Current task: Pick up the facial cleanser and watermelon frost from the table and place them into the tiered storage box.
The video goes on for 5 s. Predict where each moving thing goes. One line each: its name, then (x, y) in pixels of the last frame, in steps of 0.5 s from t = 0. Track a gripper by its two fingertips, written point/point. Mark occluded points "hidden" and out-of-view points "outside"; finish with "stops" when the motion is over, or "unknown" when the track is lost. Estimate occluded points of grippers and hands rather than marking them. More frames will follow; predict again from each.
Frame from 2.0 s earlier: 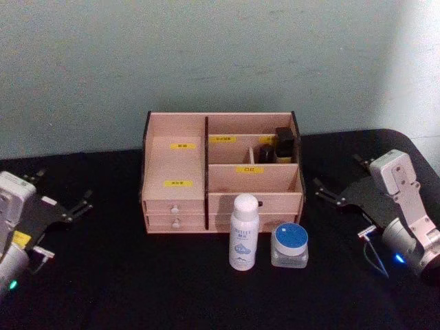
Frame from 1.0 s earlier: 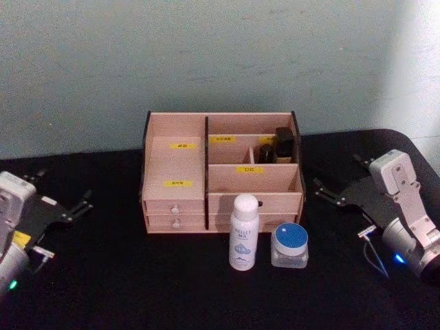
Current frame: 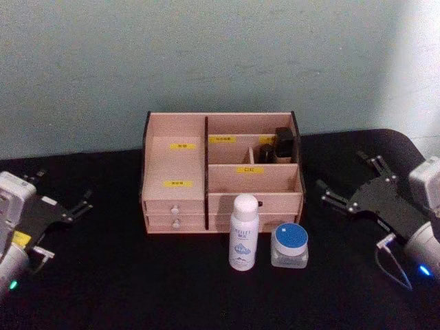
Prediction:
white spray bottle: (244, 232) (244, 232) (244, 232) (244, 232) (244, 232) (244, 232) (244, 232) (244, 232) (245, 231) (245, 220) (249, 174)
robot's right gripper: (322, 182)/(359, 155) (295, 223)/(326, 188) (269, 242)/(295, 206) (251, 245)/(275, 210) (237, 241)/(261, 209) (229, 240)/(253, 209) (228, 240)/(253, 209) (229, 237)/(251, 210) (233, 233)/(247, 214) (233, 229)/(247, 210) (237, 181)/(252, 162)

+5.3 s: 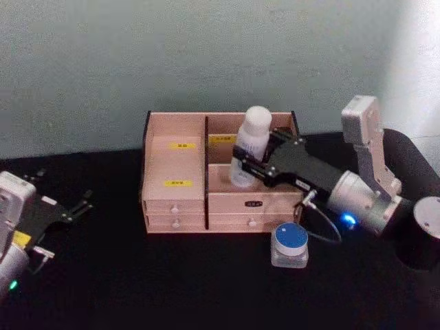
white spray bottle: (251, 147) (246, 126) (239, 124) (237, 129) (237, 135) (238, 140) (238, 140) (236, 143) stops
robot's right gripper: (237, 148)/(255, 130) (232, 124)/(251, 109) (227, 124)/(245, 109) (224, 128)/(242, 114) (226, 137)/(243, 123) (226, 140)/(243, 127) (225, 141)/(245, 126) (221, 145)/(250, 123) (231, 131)/(263, 107) (260, 164)/(289, 133) (280, 211)/(306, 177)

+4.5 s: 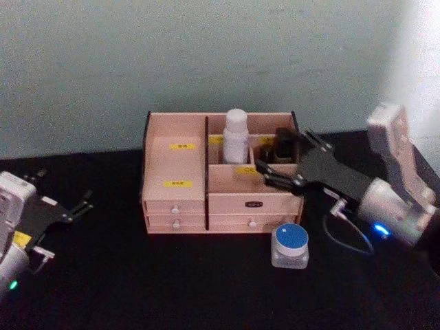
robot's right gripper: (260, 164)/(289, 133) (280, 211)/(306, 177) (283, 240)/(307, 208) (283, 248)/(308, 217) (283, 251)/(308, 222) (282, 253)/(306, 224) (280, 252)/(304, 224) (277, 251)/(301, 223) (277, 251)/(301, 223) (277, 251)/(301, 223) (280, 247)/(297, 226)

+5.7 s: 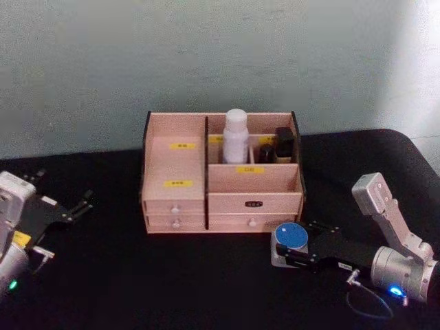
clear jar with blue lid: (289, 246) (281, 244) (261, 232) (234, 209) (208, 189) (187, 174) (178, 162) stops
robot's right gripper: (280, 246)/(297, 227) (274, 247)/(290, 224) (255, 236)/(269, 211) (228, 214)/(241, 187) (200, 194)/(214, 168) (179, 177)/(193, 152) (167, 163)/(183, 140) (166, 157)/(182, 137) (165, 163)/(181, 143) (166, 163)/(182, 143) (164, 166)/(184, 141)

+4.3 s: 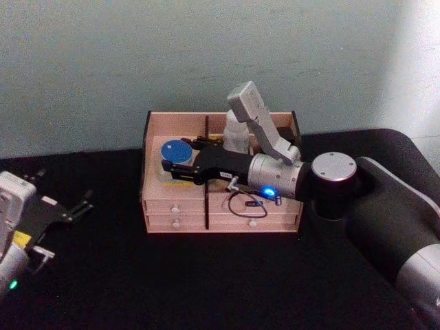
robot's right gripper: (166, 162)/(182, 143) (165, 163)/(182, 143) (163, 167)/(186, 140) (168, 159)/(192, 129) (214, 203)/(234, 166) (304, 175)/(337, 149) (363, 157)/(406, 147) (351, 173)/(392, 163) stops

